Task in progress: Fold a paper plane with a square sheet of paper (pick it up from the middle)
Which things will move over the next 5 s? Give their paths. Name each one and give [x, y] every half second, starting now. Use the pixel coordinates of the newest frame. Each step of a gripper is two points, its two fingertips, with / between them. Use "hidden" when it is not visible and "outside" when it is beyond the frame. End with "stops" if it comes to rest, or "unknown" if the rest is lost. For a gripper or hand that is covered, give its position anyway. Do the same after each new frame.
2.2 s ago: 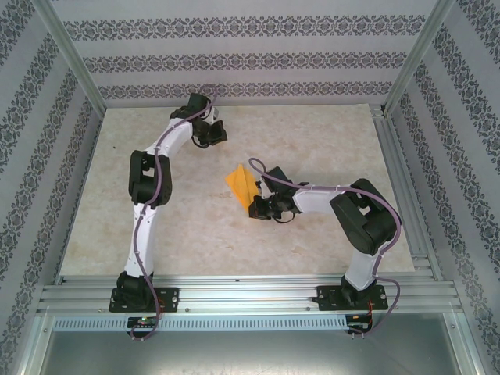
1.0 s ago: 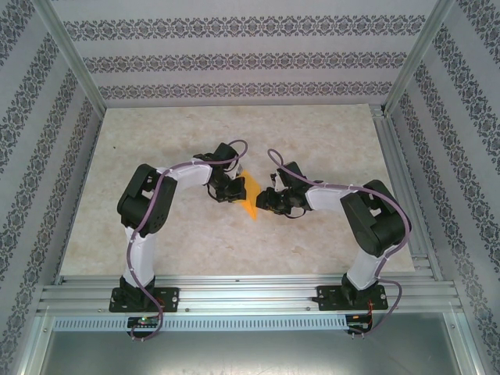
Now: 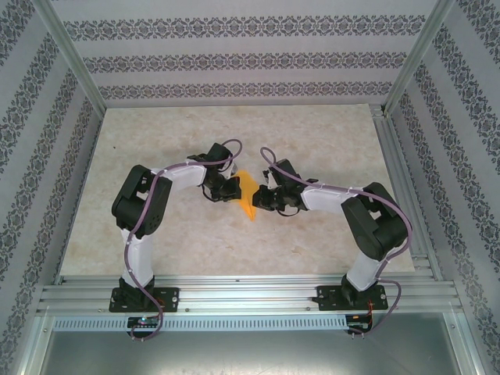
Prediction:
robot's right gripper: [253, 204]/[253, 204] [246, 208]/[246, 208] [244, 208]/[244, 208] [245, 209]/[245, 209] [246, 213]/[246, 213] [247, 217]/[247, 217] [254, 224]/[254, 224] [246, 210]/[246, 210] stops

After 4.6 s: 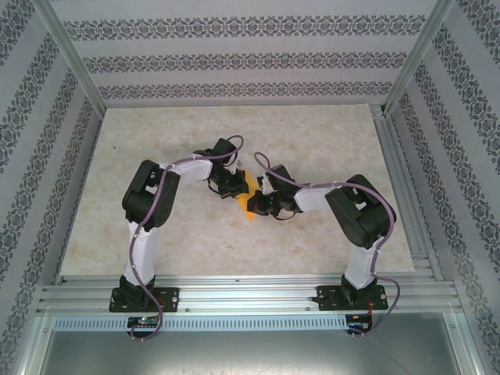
orange folded paper: [245, 191] [245, 190] [244, 186] [240, 178] [244, 190] [247, 201] stops
robot's left gripper: [246, 195]/[247, 195] [246, 193]/[246, 193] [243, 182]/[243, 182] [239, 172]/[240, 172] [246, 192]/[247, 191] [249, 197]/[250, 197] [249, 197]/[249, 197] [247, 177]/[247, 177] [248, 178]/[249, 177] [251, 188]/[251, 188] [251, 184]/[252, 184]
robot's right gripper: [247, 211]/[247, 211] [247, 212]/[247, 212] [247, 212]/[247, 212] [251, 217]/[251, 217] [253, 190]/[253, 190] [251, 212]/[251, 212] [243, 218]/[243, 218] [244, 221]/[244, 221] stops

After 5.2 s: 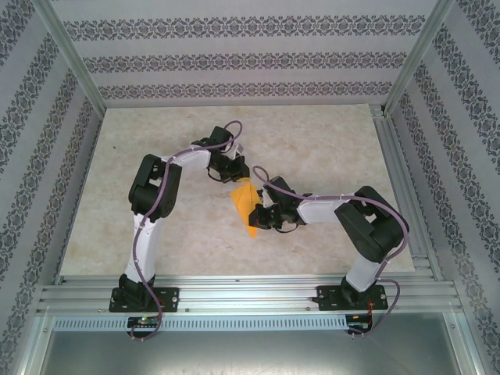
orange folded paper: [247, 204] [249, 205] [250, 206] [250, 207] [250, 207] [249, 207] [248, 207] [266, 201] [283, 195] [273, 204] [264, 213]
robot's left gripper: [248, 179]/[249, 178] [243, 189]/[244, 188] [248, 210]/[248, 210] [244, 215]/[245, 214] [245, 215]/[245, 214] [245, 214]/[245, 214] [244, 214]/[245, 214] [241, 195]/[244, 193] [224, 184]/[228, 182] [210, 184]/[213, 182] [189, 188]/[192, 186]
robot's right gripper: [249, 225]/[249, 225] [265, 203]/[271, 206] [263, 207]/[271, 210] [258, 201]/[267, 204] [255, 201]/[262, 203] [254, 205]/[259, 208] [252, 208]/[252, 208] [263, 199]/[263, 199] [284, 195]/[284, 195] [289, 192]/[289, 192] [259, 212]/[259, 211]

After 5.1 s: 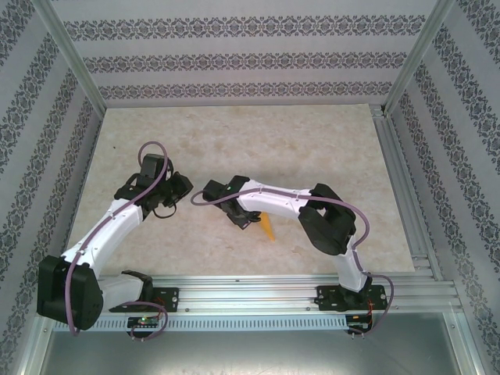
orange folded paper: [262, 216] [254, 221] [252, 217] [253, 219] [253, 219] [252, 219] [253, 216] [254, 214] [254, 213] [252, 212] [251, 210]
robot's left gripper: [187, 190]/[190, 187] [187, 191]/[190, 188] [201, 194]/[205, 191] [217, 196]/[221, 192] [231, 204]/[238, 197] [237, 204]/[239, 202] [239, 201]/[239, 200] [239, 200]/[240, 199] [239, 200]/[240, 199] [237, 198]/[241, 195] [233, 190]/[238, 185]
robot's right gripper: [252, 215]/[254, 214] [244, 223]/[247, 222] [243, 222]/[249, 220] [245, 224]/[249, 222] [245, 225]/[247, 224] [244, 225]/[247, 224] [244, 230]/[253, 225] [251, 229]/[260, 221] [257, 230]/[261, 227] [256, 229]/[256, 229] [252, 224]/[252, 224]

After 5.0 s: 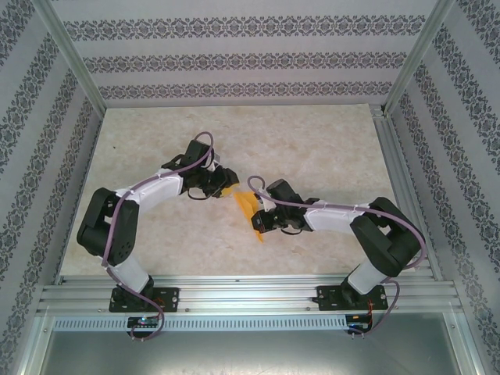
robot's left gripper: [232, 190]/[238, 184] [242, 196]/[244, 195] [247, 204]/[248, 203] [247, 204]/[247, 204] [248, 203]/[249, 202] [249, 202]/[249, 201] [249, 201]/[250, 201] [250, 200]/[250, 200] [250, 200]/[251, 199] [251, 202]/[256, 198] [253, 191]/[259, 188]

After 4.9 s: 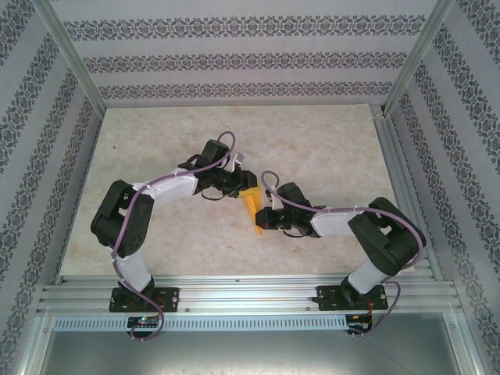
robot's left gripper: [253, 192]/[259, 187] [256, 200]/[260, 197] [258, 199]/[262, 197] stops
robot's right gripper: [254, 221]/[254, 221] [258, 220]/[258, 220] [258, 219]/[258, 219] [259, 218]/[259, 218] [259, 217]/[263, 219] [262, 216]/[266, 217] [266, 220]/[267, 220] [268, 217]/[269, 217] [256, 213]/[256, 213] [260, 217]/[260, 218] [261, 219]/[261, 219]

